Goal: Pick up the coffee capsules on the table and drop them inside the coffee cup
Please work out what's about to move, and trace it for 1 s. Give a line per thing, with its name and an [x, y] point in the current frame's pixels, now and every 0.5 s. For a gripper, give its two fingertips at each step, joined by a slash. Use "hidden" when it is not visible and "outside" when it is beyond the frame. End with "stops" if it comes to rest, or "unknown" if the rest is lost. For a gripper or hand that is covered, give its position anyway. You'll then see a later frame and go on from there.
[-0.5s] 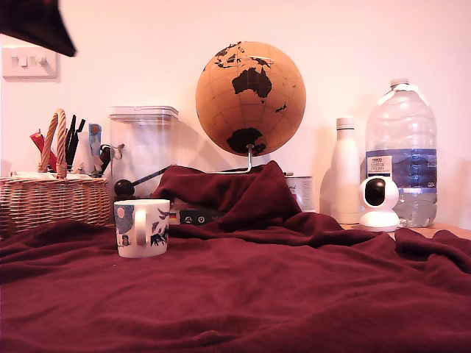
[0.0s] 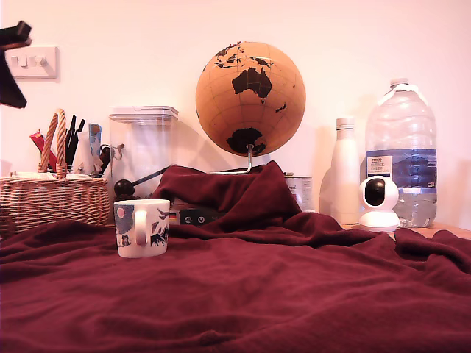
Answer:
gripper: [23, 104]/[23, 104] outside outside

